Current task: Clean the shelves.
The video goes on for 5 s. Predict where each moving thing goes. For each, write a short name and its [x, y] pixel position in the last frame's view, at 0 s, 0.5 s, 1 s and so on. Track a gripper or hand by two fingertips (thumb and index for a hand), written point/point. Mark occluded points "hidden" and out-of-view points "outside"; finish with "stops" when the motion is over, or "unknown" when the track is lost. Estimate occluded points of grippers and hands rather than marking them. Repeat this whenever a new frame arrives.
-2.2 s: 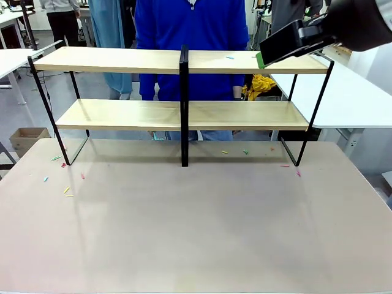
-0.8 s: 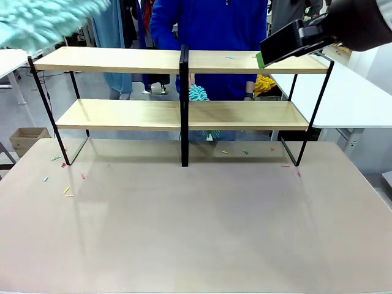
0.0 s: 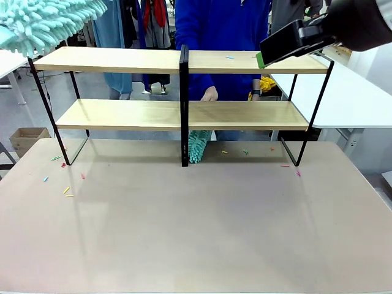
turquoise microfiber duster: [31, 26] [117, 17] [203, 7] [222, 12] [216, 22] [217, 34] [228, 49] [236, 54] [241, 54] [236, 42] [179, 21]
turquoise microfiber duster: [201, 132] [228, 132] [254, 132] [274, 134] [275, 132] [274, 130] [262, 128] [220, 128] [188, 130] [178, 131] [175, 131]
small blue scrap: [230, 58] [230, 58] [230, 58] [230, 58] [230, 58] [230, 58] hidden hidden hidden [247, 197] [247, 197]
small yellow scrap: [255, 57] [255, 57] [255, 57] [255, 57] [255, 57] [255, 57] [255, 57] hidden hidden [303, 234] [303, 234]
small green scrap: [246, 151] hidden hidden hidden hidden hidden [298, 153] stops
small orange scrap: [272, 149] [272, 149] [272, 149] hidden hidden hidden hidden hidden [295, 148] stops
hand on the left: [211, 104]/[205, 107] [230, 104]/[224, 107] [249, 103]/[243, 107] [262, 102]/[257, 107] [259, 101]/[254, 106] [255, 100]/[248, 106] [242, 102]/[235, 107] [206, 108]/[201, 113] [180, 116]/[176, 122] [174, 129]/[171, 134] [171, 134]/[168, 139]
hand on the right: [251, 116]/[252, 123] [253, 116]/[255, 123] [255, 116]/[257, 123] [257, 116]/[259, 123] [257, 116]/[259, 123] [257, 117]/[259, 123] [256, 117]/[258, 124] [257, 120]/[259, 127] [254, 126]/[254, 133] [249, 133]/[250, 139] [249, 134]/[252, 141]
robot's left gripper: outside outside/[124, 5] outside/[202, 3] [222, 9]/[218, 15] [214, 27]/[211, 31] [210, 51]/[207, 54] [222, 56]/[218, 59] [227, 53]/[223, 57] [205, 58]/[202, 63] [171, 32]/[170, 39] [137, 15]/[136, 22]

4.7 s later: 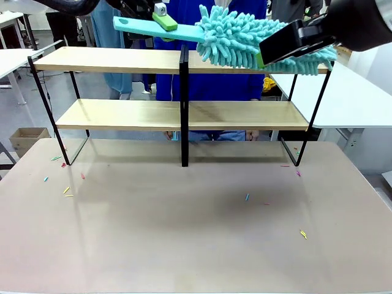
turquoise microfiber duster: [233, 37] [144, 11] [52, 26] [32, 10] hidden hidden hidden hidden [41, 42] [68, 93] [94, 144]
turquoise microfiber duster: [176, 131] [175, 131] [189, 131] [196, 132] [199, 132] [198, 132] [197, 132] [198, 132] stops
hand on the left: [172, 134]/[169, 139] [171, 134]/[168, 139] [176, 120]/[173, 126] [185, 117]/[181, 123] [189, 117]/[185, 123] stops
hand on the right: [248, 135]/[251, 141] [250, 134]/[252, 141] [249, 129]/[246, 135] [254, 130]/[251, 135] stops
robot's left gripper: [171, 31]/[170, 37] [87, 11]/[87, 18] [5, 35]/[7, 42] [28, 24]/[29, 31] outside outside outside outside outside outside outside/[1, 196]
robot's right gripper: [309, 49]/[263, 59] [309, 49]/[263, 59] [309, 49]/[263, 59] [309, 49]/[263, 59] [309, 50]/[263, 59] [309, 49]/[263, 59] [309, 49]/[263, 59] [309, 49]/[263, 59] [302, 115]/[270, 102] [387, 125]/[375, 82] [366, 144]/[356, 102]

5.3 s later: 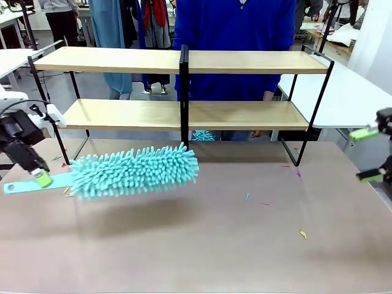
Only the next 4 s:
turquoise microfiber duster: [110, 175] [111, 188] [108, 195] [109, 205] [110, 209] stops
robot's left gripper: [44, 187]/[47, 188] [58, 193]/[59, 192] [51, 199]/[55, 197] [34, 177]/[42, 173] [3, 126]/[23, 139] outside outside/[5, 113] stops
robot's right gripper: [360, 176]/[353, 138] [358, 186]/[350, 150] [361, 185]/[352, 149] [361, 186]/[352, 149] [365, 161]/[365, 114] [376, 136]/[384, 77] stops

